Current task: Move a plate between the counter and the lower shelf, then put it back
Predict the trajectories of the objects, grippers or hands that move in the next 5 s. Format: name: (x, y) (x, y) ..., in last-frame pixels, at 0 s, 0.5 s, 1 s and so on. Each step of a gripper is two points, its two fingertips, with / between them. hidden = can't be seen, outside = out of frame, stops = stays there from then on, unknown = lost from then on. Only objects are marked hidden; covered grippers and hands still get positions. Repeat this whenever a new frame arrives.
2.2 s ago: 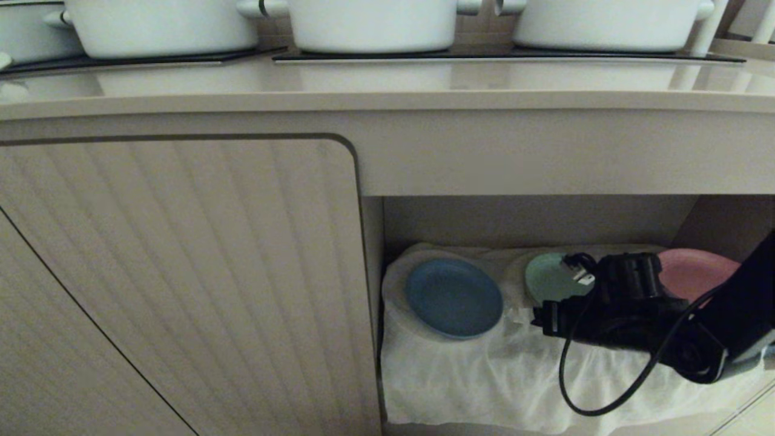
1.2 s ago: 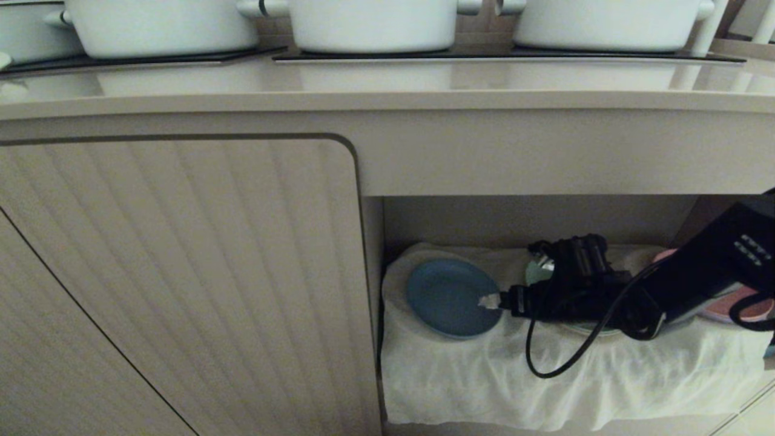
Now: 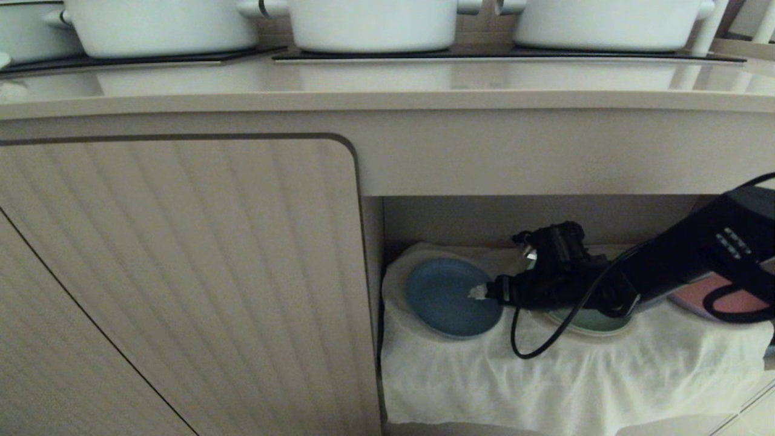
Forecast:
blue plate: (454, 298) (453, 298) (453, 298) (453, 298) (453, 298) (449, 298) (446, 299) (438, 303) (440, 304) (447, 310) (459, 316)
robot's right gripper: (471, 295)/(509, 301) (464, 296)/(503, 301) (466, 296)/(505, 301) (464, 295)/(503, 300) (460, 295)/(498, 299) (459, 298)/(498, 302) (469, 300)/(491, 303) (481, 304)/(483, 304) (483, 305)/(484, 305) (492, 307)/(493, 307) (505, 311)/(507, 311)

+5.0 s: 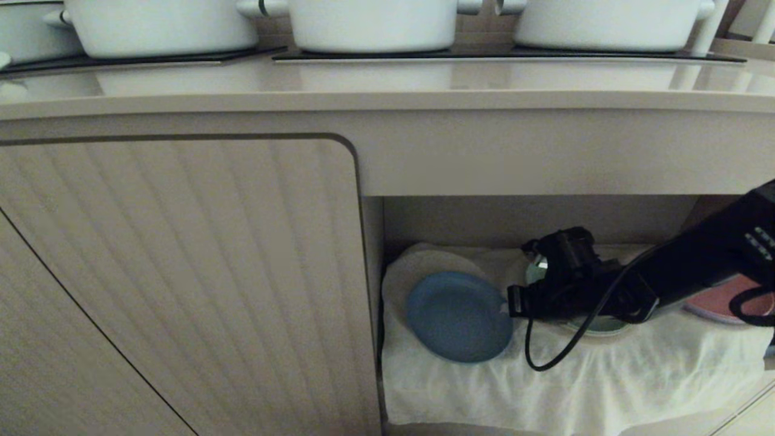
blue plate: (459, 316) (473, 320) (484, 331) (498, 352) (515, 378) (532, 403) (550, 431) (560, 435) (569, 435) (577, 435) (578, 435)
robot's right gripper: (505, 311)/(507, 311) (519, 312)/(521, 312) (531, 324)/(533, 324) (544, 334)/(545, 334) (560, 356)/(562, 357) (585, 388)/(586, 389) (610, 421)/(612, 421) outside outside outside outside

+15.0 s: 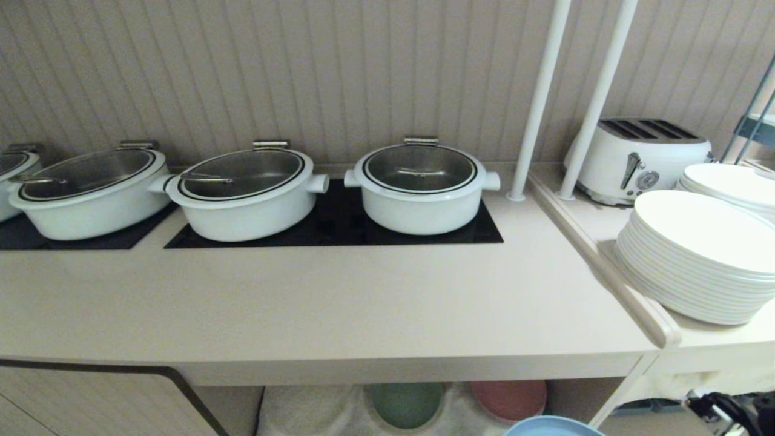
blue plate: (582, 435) (579, 435) (565, 435) (554, 434) (538, 400) (511, 363) (479, 329) (451, 323) (436, 319) (429, 312) (428, 310)
robot's right gripper: outside outside outside (617, 430)/(618, 430) (597, 386)/(599, 386) (563, 343)/(564, 343) (526, 312)/(528, 312) (494, 307)/(496, 307) (481, 301)/(482, 302) (473, 295)/(475, 295) (472, 296)/(474, 296)

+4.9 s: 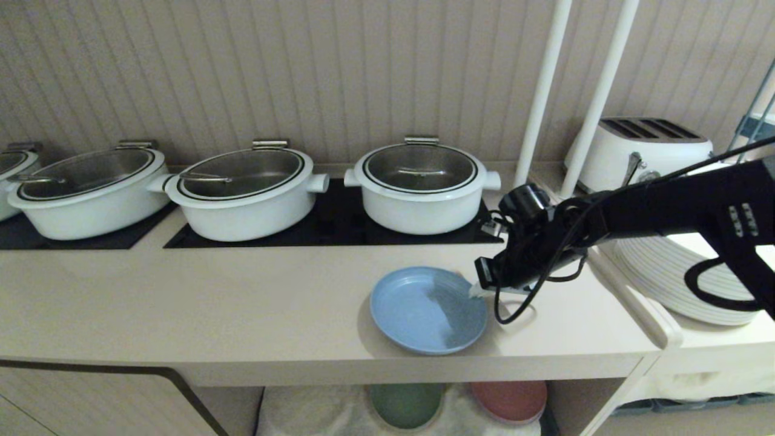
blue plate: (429, 310) (428, 309) (427, 302) stops
robot's right gripper: (472, 295)/(474, 296) (472, 296)/(473, 296) (471, 290)/(472, 290) (471, 281)/(473, 281) (473, 283)/(474, 283) (471, 283)/(478, 284) (461, 279)/(489, 284) (458, 278)/(494, 285) (467, 281)/(501, 287) (497, 285)/(499, 285) (536, 279)/(538, 279)

